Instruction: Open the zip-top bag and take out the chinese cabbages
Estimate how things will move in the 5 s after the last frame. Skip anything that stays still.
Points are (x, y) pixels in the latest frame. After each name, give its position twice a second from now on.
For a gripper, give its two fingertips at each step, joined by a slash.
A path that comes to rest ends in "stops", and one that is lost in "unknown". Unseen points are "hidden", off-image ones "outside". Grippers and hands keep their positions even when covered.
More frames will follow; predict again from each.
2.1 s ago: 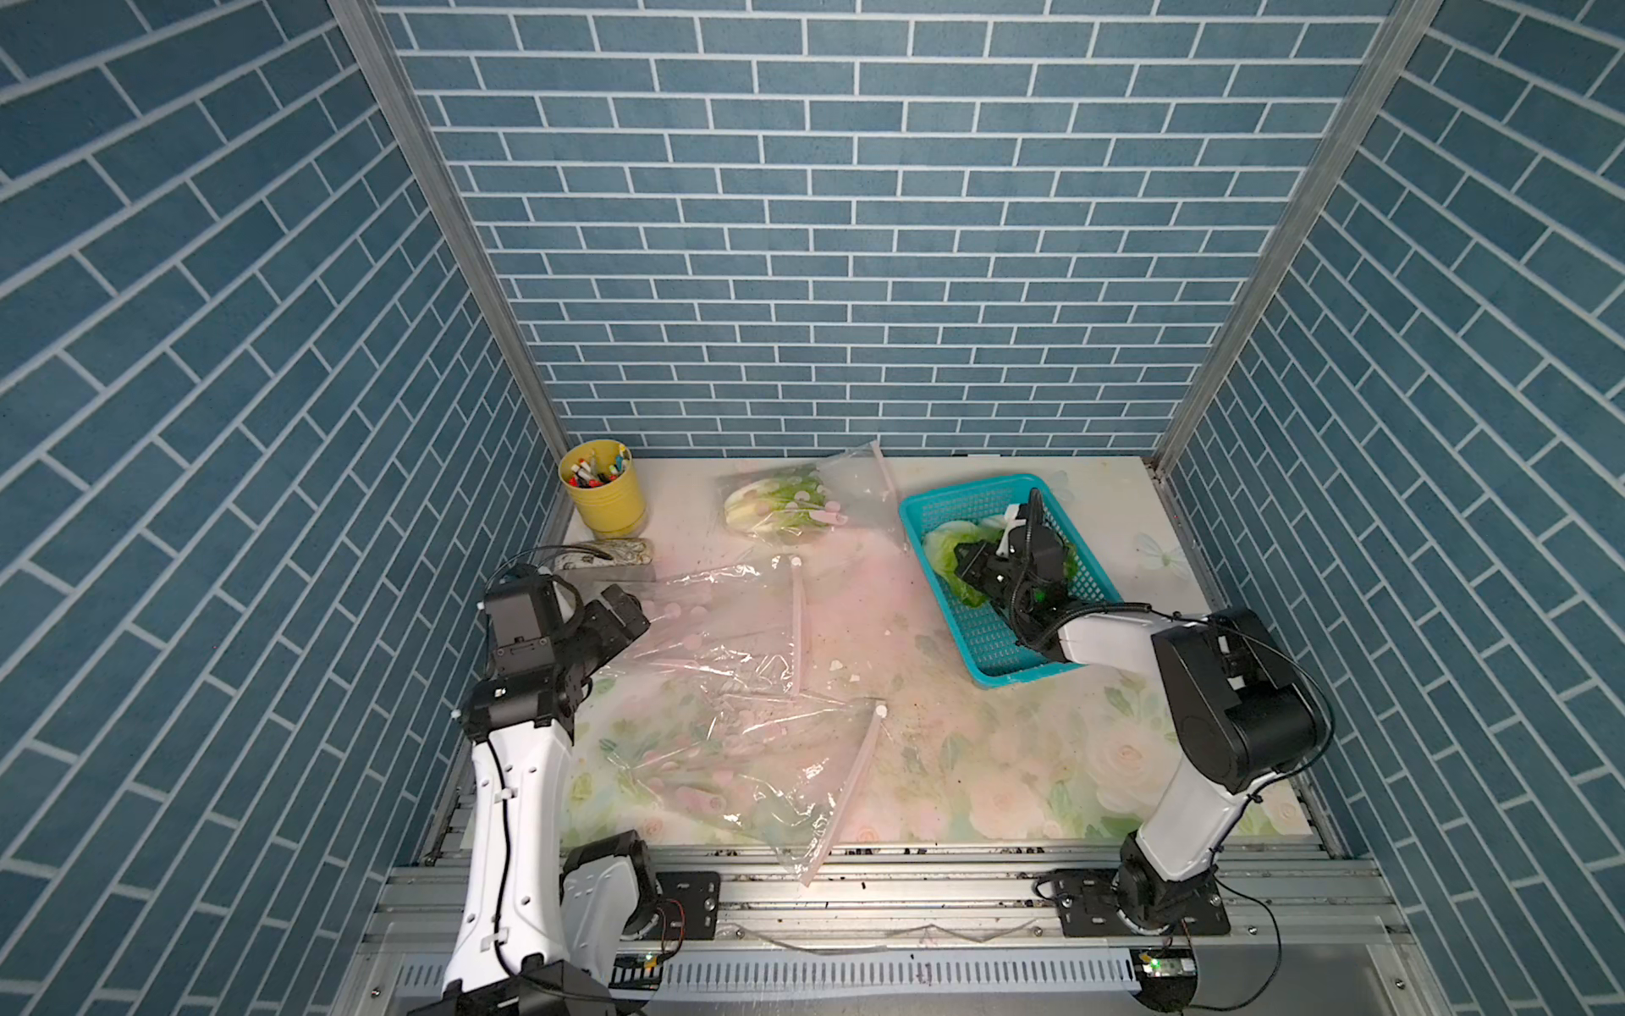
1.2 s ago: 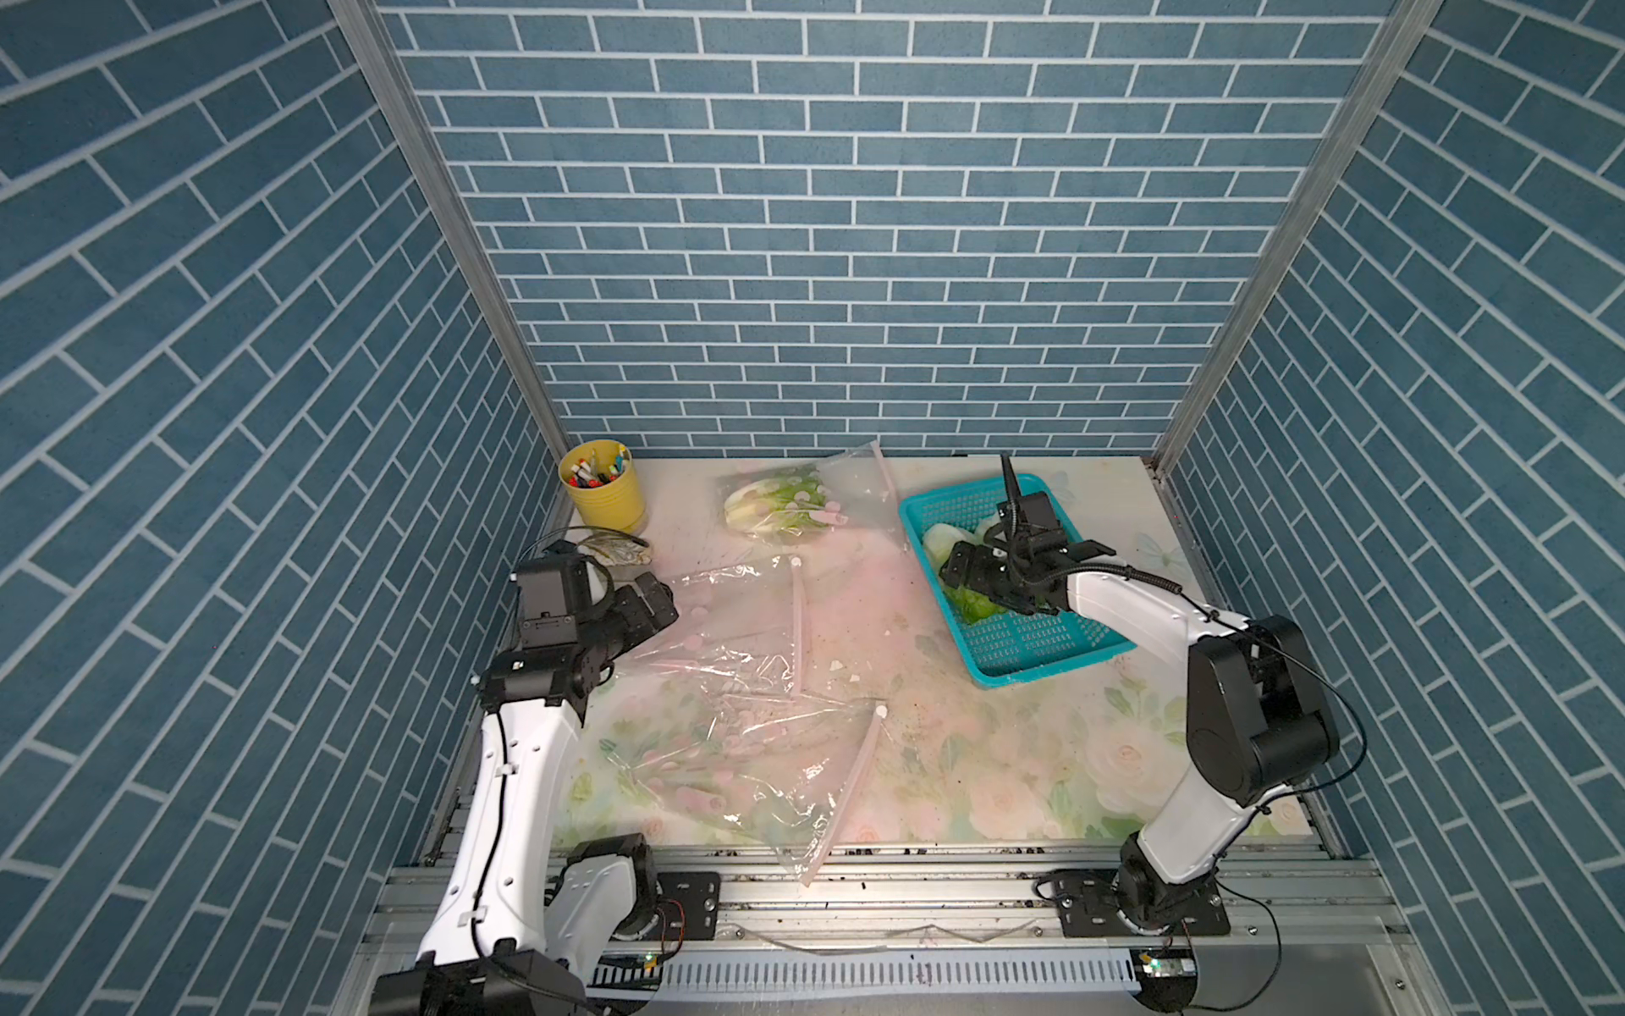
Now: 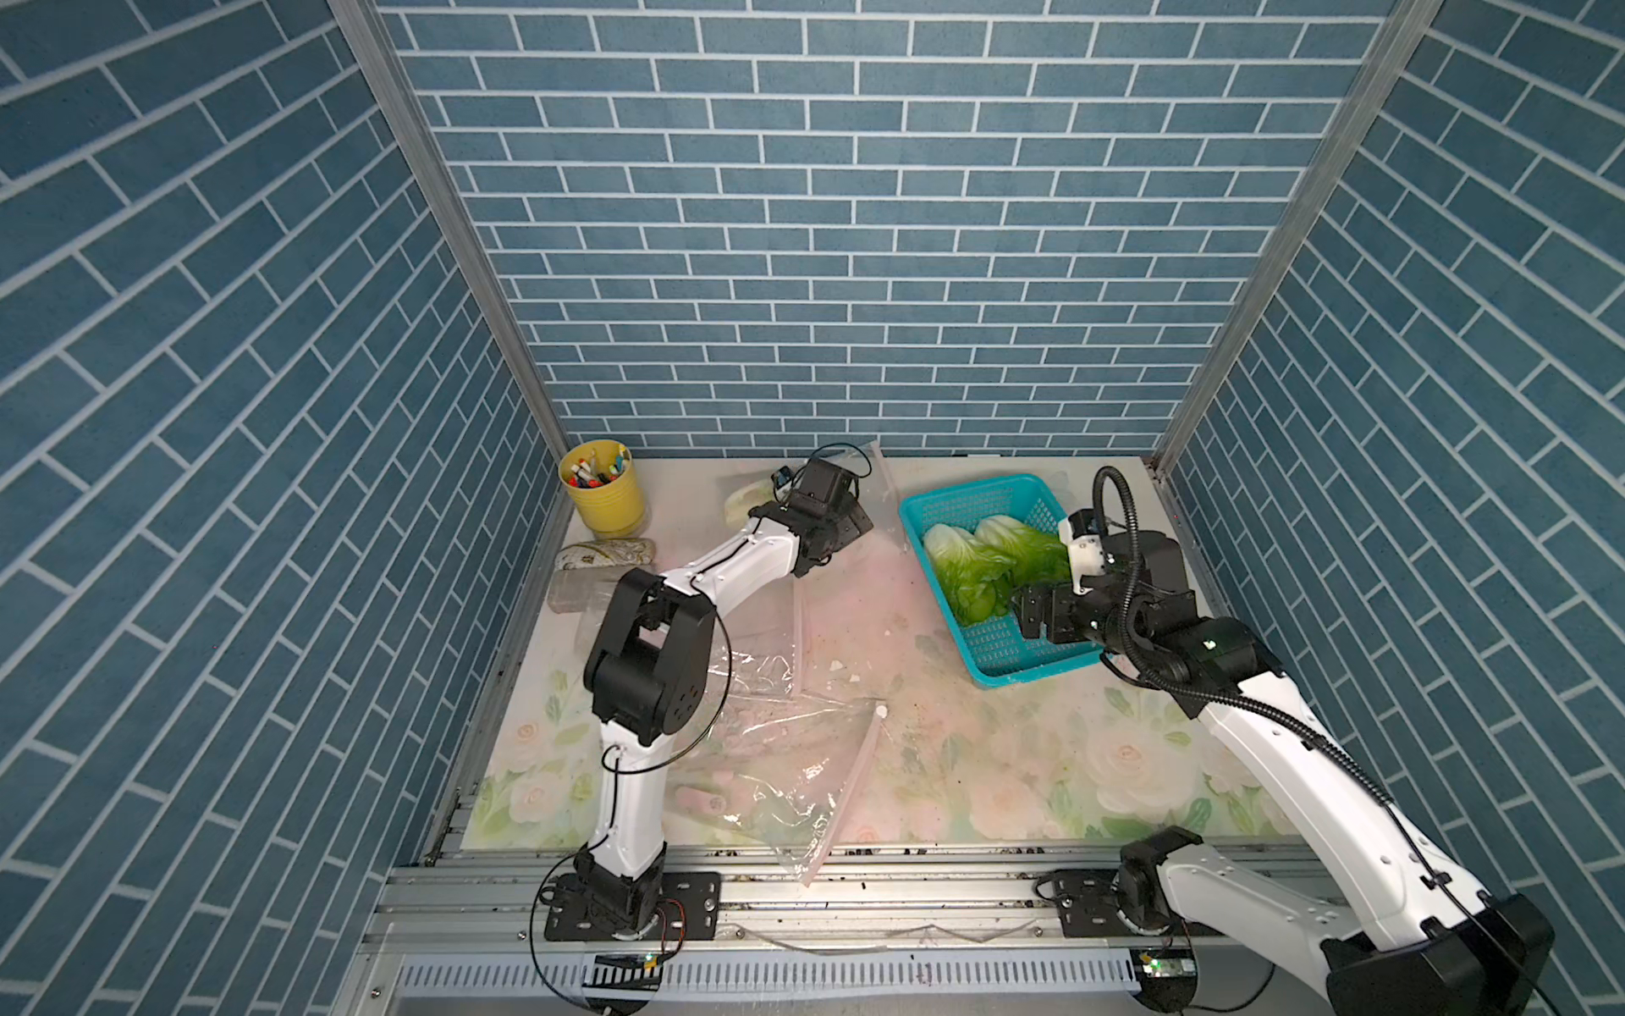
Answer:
chinese cabbage: (780, 503) (777, 500) (772, 495) (734, 575) (717, 613) (716, 619) (715, 618) (719, 622) (745, 622) (756, 628) (754, 632)
clear zip-top bag: (807, 498) (802, 498) (802, 505) (757, 554) (744, 584) (752, 597) (750, 599) (744, 607) (756, 609) stops
robot's left gripper: (808, 549)/(855, 517) (845, 532)/(863, 507) (830, 514)/(831, 513) (748, 520)/(749, 519) (750, 548)/(750, 547) (749, 567)/(750, 566) (753, 569)/(754, 569) (754, 573)/(755, 573) (699, 559)/(762, 541) (753, 533)/(792, 578) (786, 590)/(794, 619)
robot's right gripper: (1011, 595)/(1073, 590) (1018, 614)/(1079, 606) (1017, 621)/(1076, 614) (946, 618)/(993, 582) (859, 639)/(880, 587) (824, 630)/(832, 599) (809, 620)/(817, 589) (802, 599)/(803, 598) (835, 575)/(836, 574) (845, 587)/(845, 586) (841, 601)/(841, 600)

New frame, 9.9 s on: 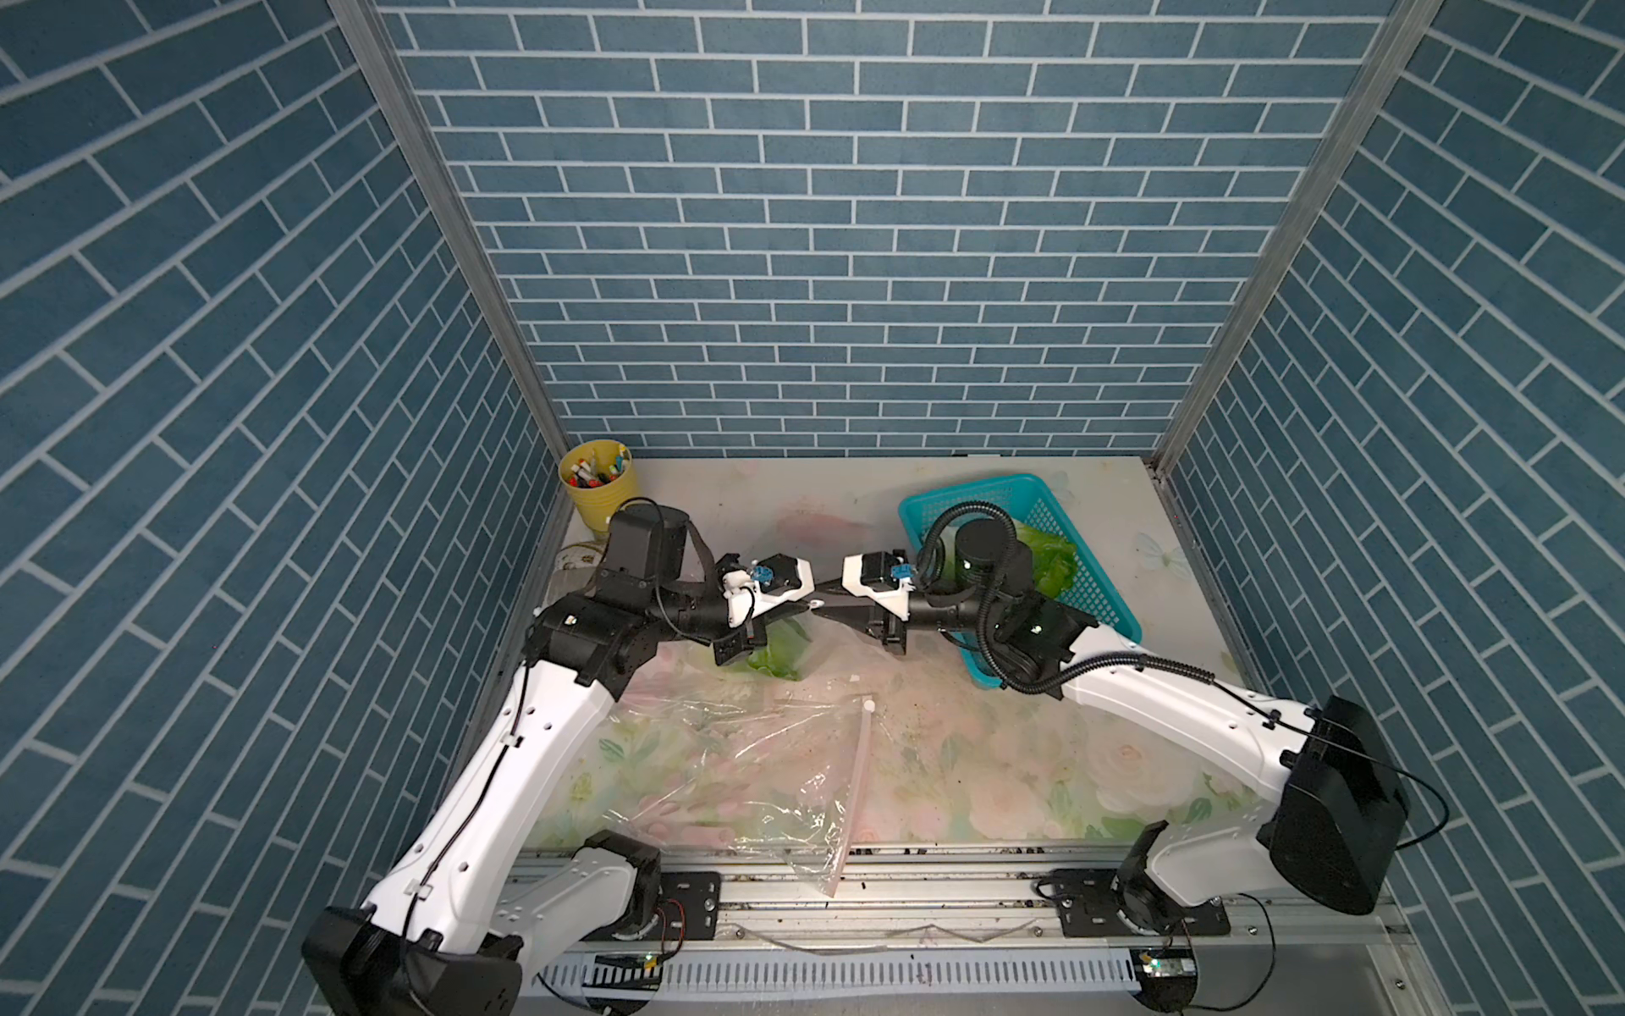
robot's left gripper: (806, 607)/(806, 608) (806, 607)/(806, 608) (806, 606)/(806, 607) (802, 607)/(802, 608) (789, 601)/(789, 602) (774, 592)/(774, 593) (765, 581)/(765, 582) stops
robot's right gripper: (812, 611)/(815, 591) (813, 614)/(815, 592) (814, 609)/(815, 603) (816, 612)/(817, 606) (826, 626)/(827, 620) (838, 651)/(839, 645) (850, 661)/(851, 655) (866, 676)/(867, 671) (873, 684)/(874, 679) (881, 689)/(882, 684) (887, 707)/(895, 678)

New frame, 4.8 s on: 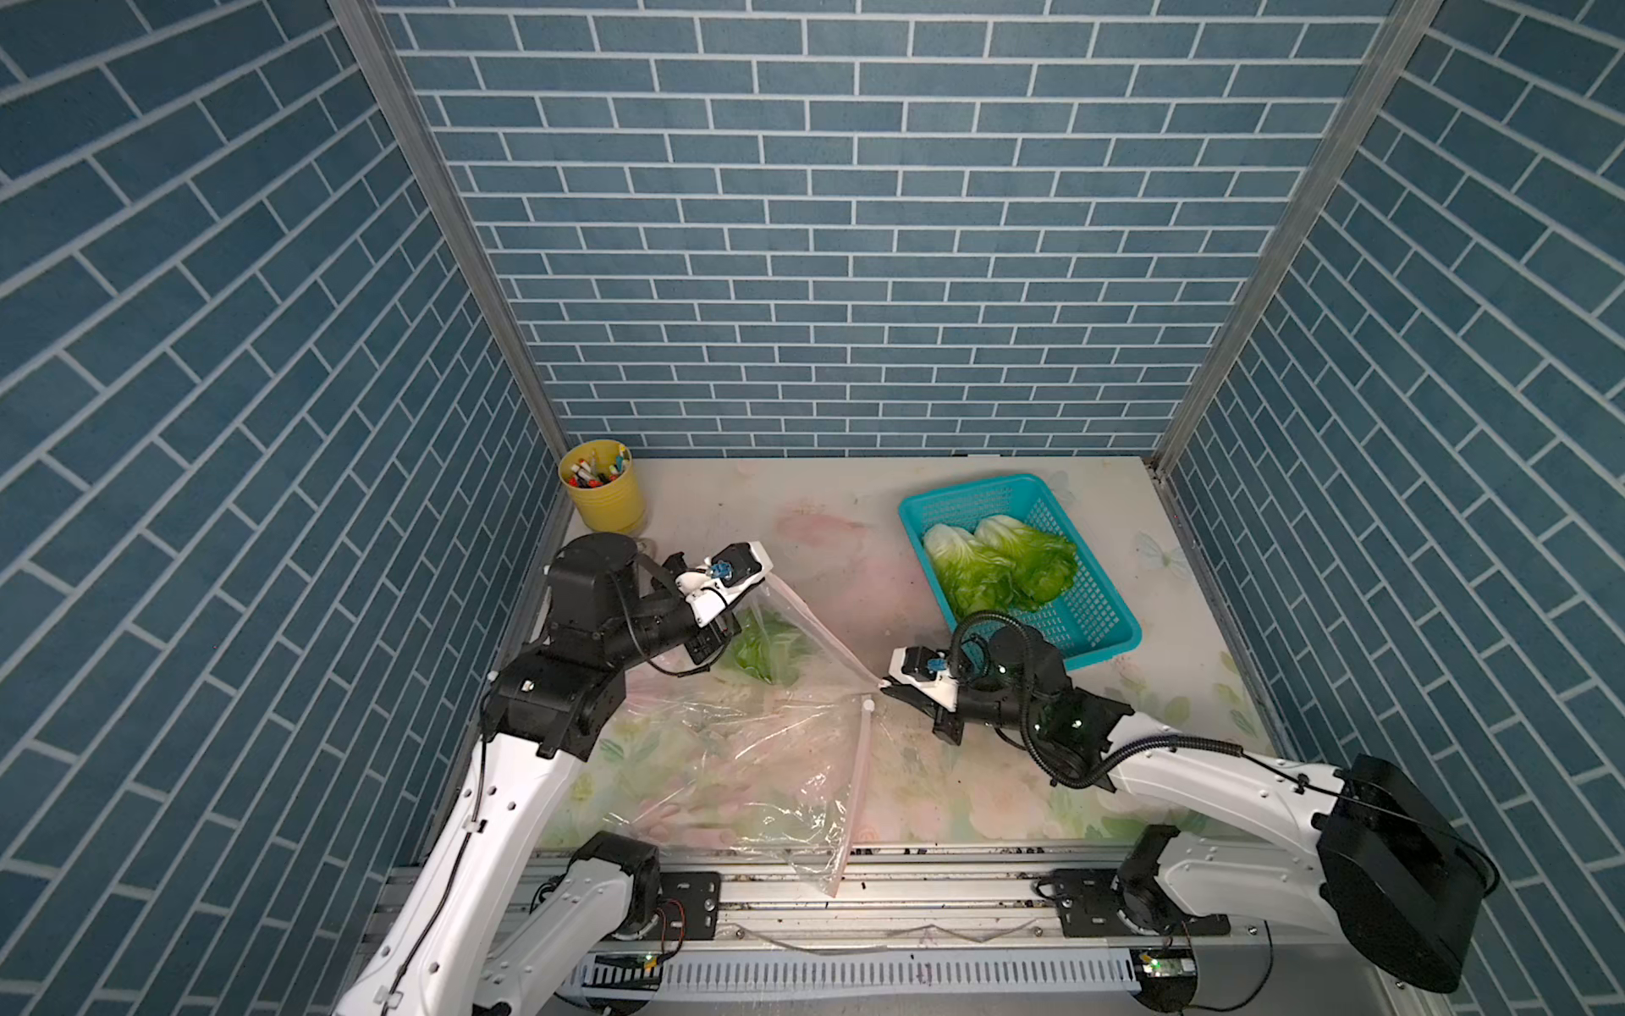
clear zip-top bag: (772, 650) (770, 660) (768, 669) (765, 673) (758, 669) (756, 637) (755, 617) (752, 619) (743, 626) stops
robot's left gripper: (759, 576)/(760, 577) (767, 596)/(767, 597) (771, 620)/(771, 621) (773, 621)/(773, 622) (777, 621)/(778, 622) (747, 583)/(793, 642) (641, 568)/(679, 564) (679, 625)/(687, 621) stops
robot's right gripper: (885, 688)/(886, 683) (890, 686)/(900, 659) (872, 654)/(872, 653) (846, 672)/(846, 672) (816, 678)/(826, 660) (808, 631)/(842, 597) (795, 614)/(812, 600) (779, 616)/(797, 601) (757, 654)/(778, 633) (744, 644)/(762, 625) (737, 645)/(753, 631)

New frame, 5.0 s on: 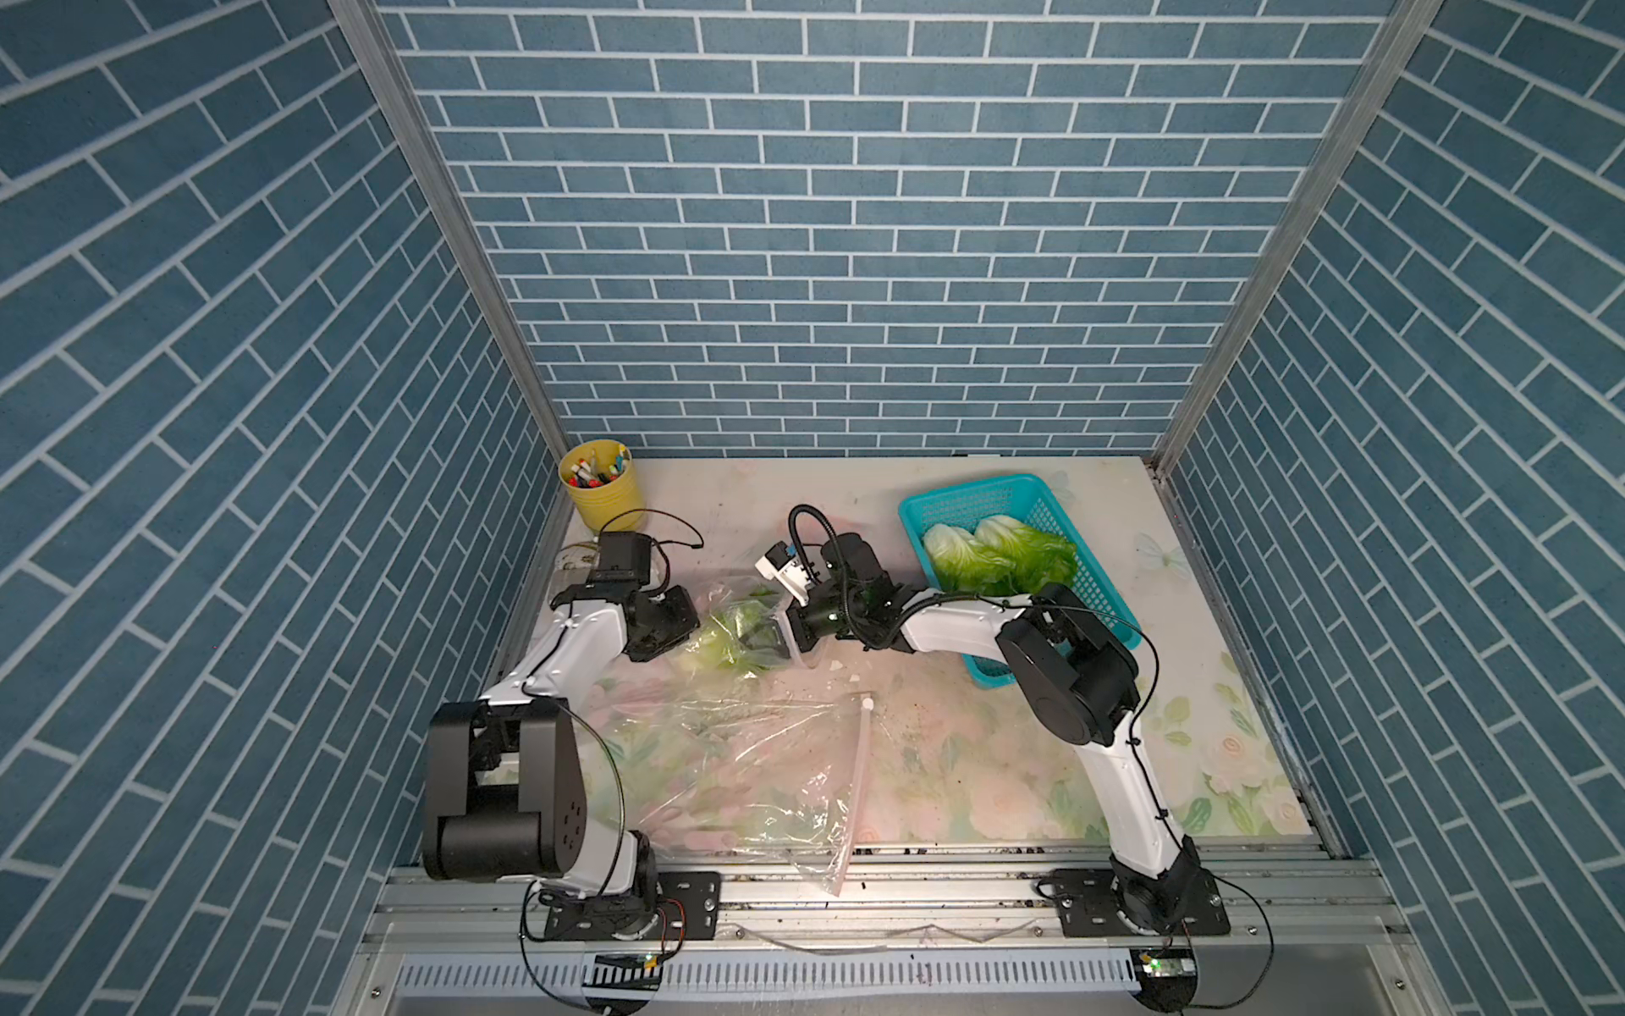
robot's left gripper: (688, 630)/(689, 629) (689, 630)/(690, 630) (691, 631)/(691, 631) (691, 633)/(692, 632) (692, 633)/(693, 633) (692, 635)/(693, 634) (691, 631)/(692, 631) (665, 656)/(720, 625) (712, 642)/(713, 642) (696, 651)/(697, 650) (695, 658)/(696, 657)
robot's right gripper: (737, 645)/(753, 631) (738, 644)/(751, 634) (765, 624)/(776, 617) (765, 613)/(774, 608) (750, 604)/(758, 599) (743, 606)/(750, 602) (751, 611)/(751, 611) (767, 608)/(768, 608) (770, 605)/(770, 605) (773, 599)/(780, 597) (769, 581)/(773, 580)

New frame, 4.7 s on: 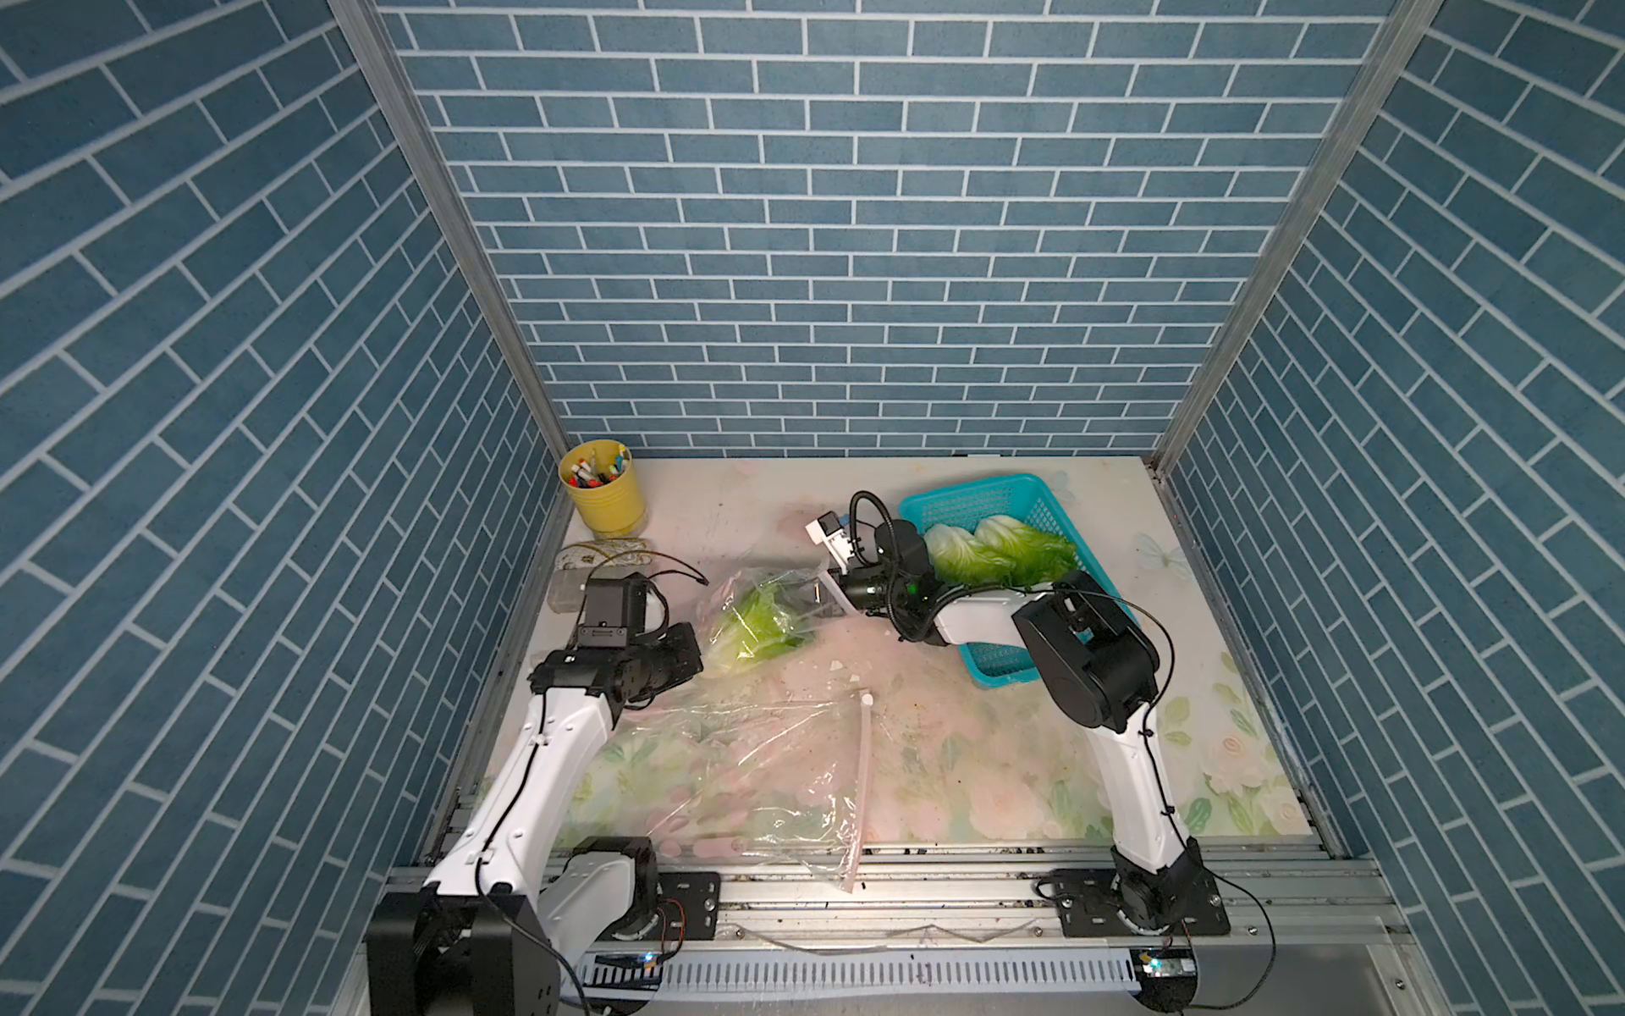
chinese cabbage: (752, 627) (749, 630) (746, 633) (755, 630) (783, 623) (777, 637) (769, 635) (767, 633) (759, 637) (780, 633) (790, 638)
robot's left gripper: (695, 656)/(696, 656) (695, 659)/(697, 658) (696, 660)/(697, 660) (677, 660)/(678, 659) (643, 662)/(644, 661) (643, 676)/(643, 676) (650, 676)/(650, 676) (654, 676)/(655, 675) (656, 675)/(657, 674) (640, 657)/(641, 656) (634, 625)/(688, 592)
robot's right gripper: (776, 596)/(782, 595) (765, 593)/(770, 591) (747, 609)/(750, 608) (786, 607)/(787, 607) (821, 595)/(821, 595) (814, 603)/(826, 599) (795, 629)/(813, 622) (786, 638)/(804, 625) (769, 637)/(769, 636) (800, 634)/(801, 633) (810, 640)/(812, 639)

